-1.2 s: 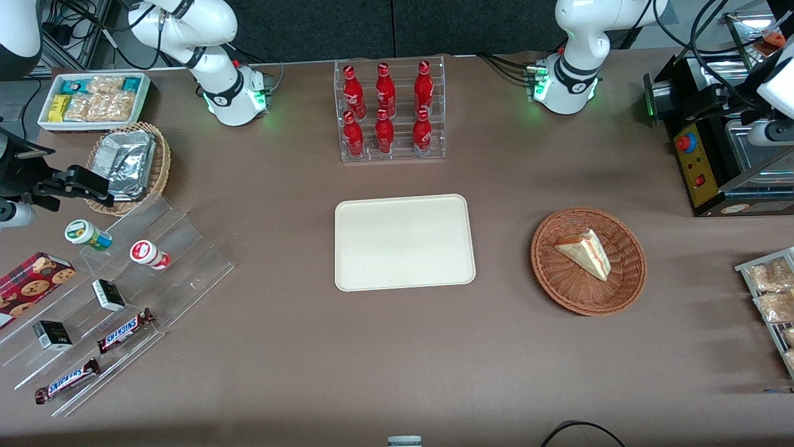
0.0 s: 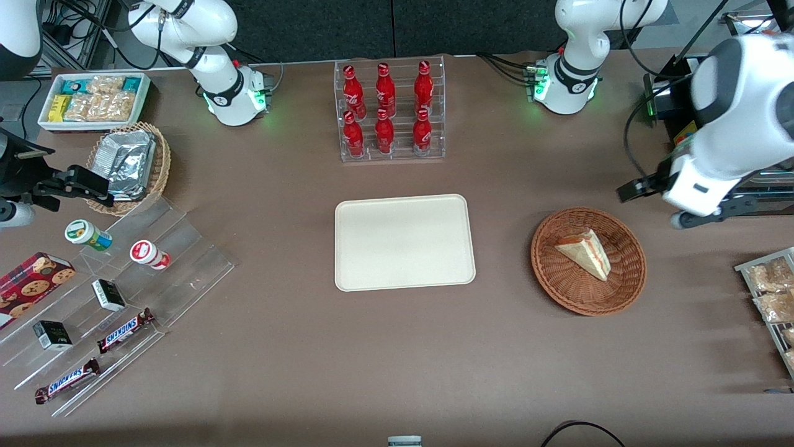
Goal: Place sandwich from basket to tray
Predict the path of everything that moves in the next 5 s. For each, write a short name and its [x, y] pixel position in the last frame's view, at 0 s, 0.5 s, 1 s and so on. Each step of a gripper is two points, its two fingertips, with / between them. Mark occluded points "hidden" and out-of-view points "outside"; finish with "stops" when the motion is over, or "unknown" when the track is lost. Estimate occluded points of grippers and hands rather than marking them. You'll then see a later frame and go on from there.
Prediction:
triangular sandwich: [586, 253] [586, 253] [586, 253] [586, 253] [586, 253] [587, 254] [586, 254] [533, 250] [480, 246] [436, 243] [424, 239]
gripper: [624, 198]/[666, 186] [595, 224]/[624, 202] [586, 239]/[607, 215] [578, 244]/[598, 221] [575, 249]/[594, 227] [582, 254]/[591, 243] [591, 244]/[595, 239] [534, 225]/[540, 221] [460, 218]/[466, 216] [430, 230]/[435, 229] [413, 222]/[418, 222]

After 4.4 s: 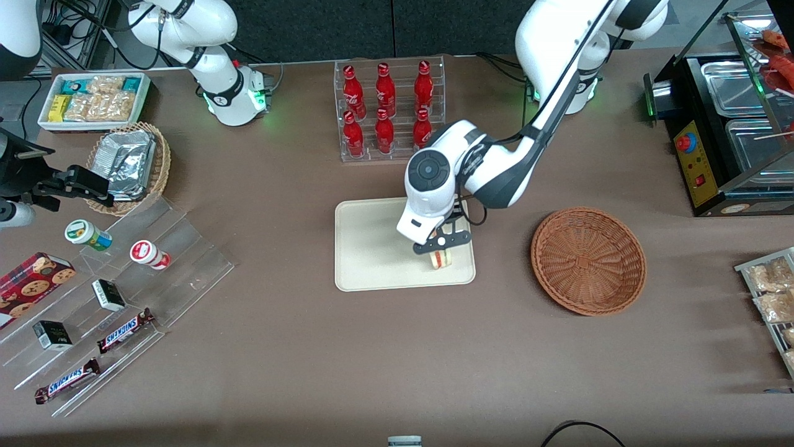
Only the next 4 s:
triangular sandwich: [438, 243] [427, 240] [416, 236] [407, 233] stops
gripper: [433, 228]/[438, 226] [415, 224]/[420, 223] [409, 220]/[414, 219] [398, 220]/[415, 218] [403, 227]/[438, 219] [498, 197]/[541, 188] [623, 168]/[672, 162] [678, 132]/[730, 129] [686, 120]/[738, 117]

